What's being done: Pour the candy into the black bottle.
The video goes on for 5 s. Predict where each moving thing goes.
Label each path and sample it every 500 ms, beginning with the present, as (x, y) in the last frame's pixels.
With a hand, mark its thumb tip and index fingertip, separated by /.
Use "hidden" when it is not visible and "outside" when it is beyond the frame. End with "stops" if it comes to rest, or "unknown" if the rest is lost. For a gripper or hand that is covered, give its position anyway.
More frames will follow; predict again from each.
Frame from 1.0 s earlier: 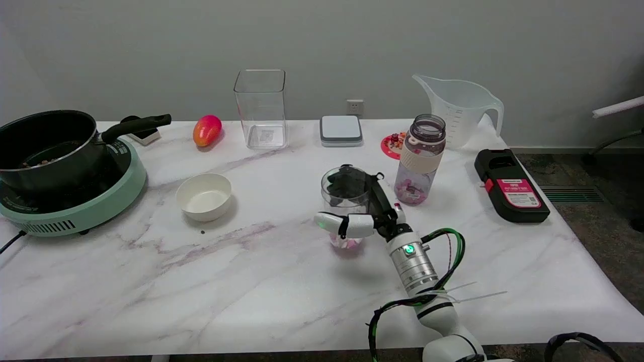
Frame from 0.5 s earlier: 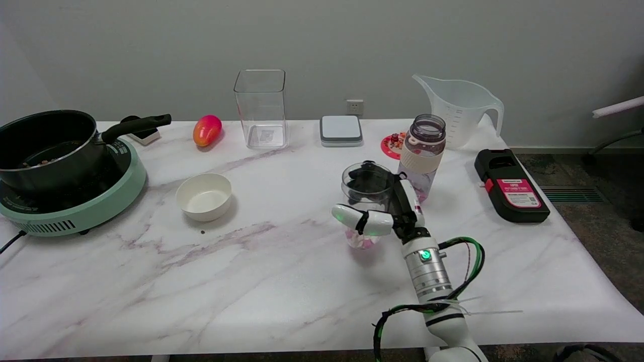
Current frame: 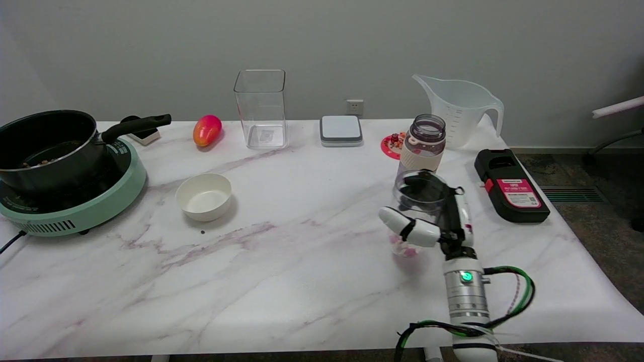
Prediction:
clear plastic cup: (415, 214) (485, 192) (550, 129) (549, 85) (533, 73) (520, 81) (509, 83) (497, 82) (480, 80) (470, 82) (466, 85)
pink and white candy: (406, 245) (471, 225) (534, 168) (555, 120) (556, 100) (547, 100) (536, 98) (521, 96) (501, 92) (490, 93) (484, 95)
five-fingered robot hand: (381, 212)/(399, 188) (448, 188)/(474, 165) (502, 125)/(539, 101) (503, 93)/(535, 55) (493, 92)/(514, 44) (489, 102)/(498, 56) (481, 107)/(484, 61) (470, 106)/(470, 59) (455, 103)/(451, 56) (448, 105)/(442, 59) (446, 109)/(439, 63)

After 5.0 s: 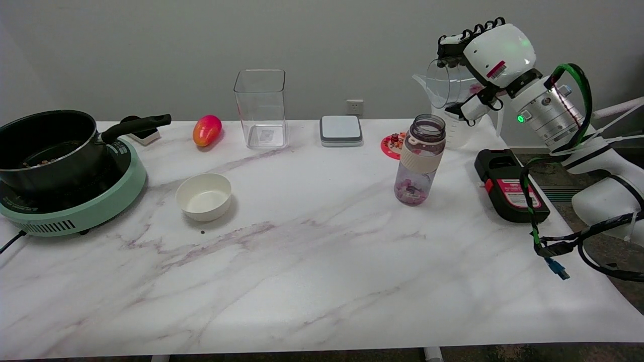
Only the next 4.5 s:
pink and white candy: (484, 95) (486, 98) (482, 102) (477, 103) (471, 104) (459, 108) (434, 139) (415, 181) stops
five-fingered robot hand: (446, 109)/(439, 63) (452, 113)/(445, 67) (453, 115)/(445, 70) (452, 117)/(444, 73) (452, 119)/(442, 76) stops

